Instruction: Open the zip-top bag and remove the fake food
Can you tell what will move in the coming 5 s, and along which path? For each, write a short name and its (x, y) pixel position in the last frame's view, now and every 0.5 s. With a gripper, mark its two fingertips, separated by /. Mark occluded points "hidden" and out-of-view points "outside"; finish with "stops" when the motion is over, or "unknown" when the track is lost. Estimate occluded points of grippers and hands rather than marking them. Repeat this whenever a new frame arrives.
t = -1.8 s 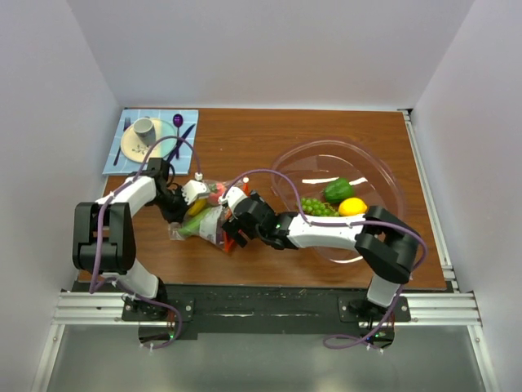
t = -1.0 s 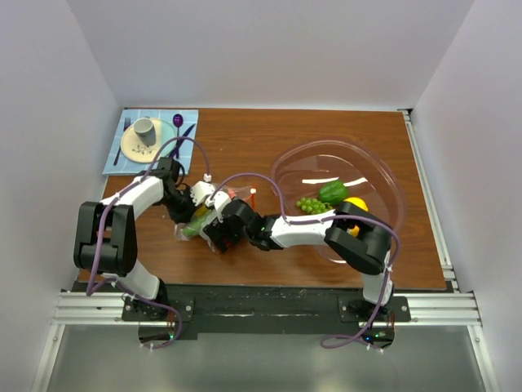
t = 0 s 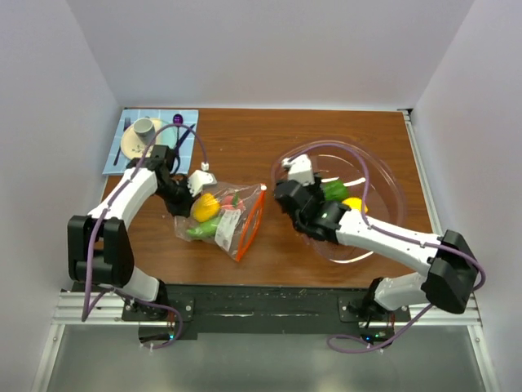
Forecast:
clear zip-top bag with orange zipper: (222, 219) (219, 222) (217, 221) (210, 223) stops
green toy cucumber: (205, 229) (208, 232) (214, 233) (212, 231) (209, 230) (211, 230) (226, 222) (270, 193) (297, 185) (314, 183) (314, 184)
pink toy peach: (232, 204) (236, 209) (235, 212) (229, 217) hidden hidden (224, 219) stops
robot's left gripper: (189, 215)/(189, 215) (195, 216)/(195, 216) (187, 221)/(187, 221) (184, 222)/(184, 222) stops
robot's right gripper: (290, 194)/(312, 190) (308, 190)/(338, 188) (276, 208)/(296, 199) (241, 228)/(260, 211) (220, 236)/(237, 219) (217, 240)/(226, 231) (231, 234)/(235, 231) (279, 212)/(285, 209) (304, 197)/(334, 192) (258, 212)/(263, 209) (228, 239)/(245, 220)

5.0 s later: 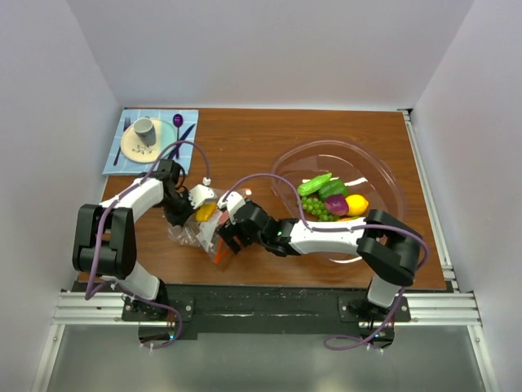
clear zip-top bag with orange zipper: (210, 223) (209, 221) (209, 221) (212, 220) (220, 216) (215, 212) (218, 225) (215, 229) (215, 228) (215, 231) (219, 223)
pink toy peach: (224, 219) hidden hidden hidden hidden hidden (321, 186) stops
yellow toy bell pepper: (206, 212) (203, 213) (201, 214) (209, 209) (217, 202) (215, 213) (231, 230) (234, 233) (236, 235) (236, 237) (237, 231)
robot's left gripper: (183, 224)/(183, 224) (183, 225)/(183, 225) (183, 225)/(183, 225) (183, 226)/(183, 226) (194, 201)/(194, 201) (196, 196)/(196, 196) (198, 208)/(198, 208) (190, 205)/(196, 218) (182, 169)/(194, 194) (217, 211)/(222, 233) (220, 204)/(227, 226)
robot's right gripper: (227, 238)/(244, 220) (213, 233)/(231, 212) (218, 232)/(229, 219) (242, 219)/(258, 205) (314, 187)/(337, 187) (314, 188)/(344, 189) (279, 207)/(309, 201) (248, 243)/(271, 225) (247, 245)/(267, 229) (251, 249)/(260, 241) (243, 255)/(263, 235)

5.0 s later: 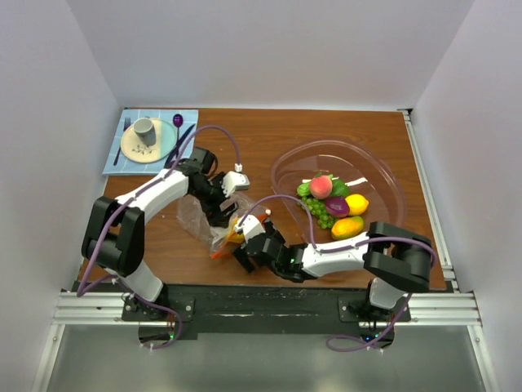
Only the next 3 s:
clear zip-top bag with orange zipper: (219, 222) (217, 229) (216, 230) (212, 225) (210, 214) (210, 209) (210, 209)
yellow toy bell pepper: (237, 231) (238, 228) hidden (254, 217) (289, 207) (307, 212) (308, 216)
robot's left gripper: (220, 204)/(227, 226) (222, 212)/(228, 234) (220, 216)/(225, 238) (216, 214)/(223, 236) (217, 181)/(229, 200) (216, 163)/(229, 187) (216, 175)/(228, 197)
robot's right gripper: (243, 255)/(263, 235) (236, 245)/(257, 225) (232, 241)/(251, 223) (240, 241)/(259, 224) (295, 190)/(321, 185) (299, 184)/(330, 180) (306, 182)/(338, 178)

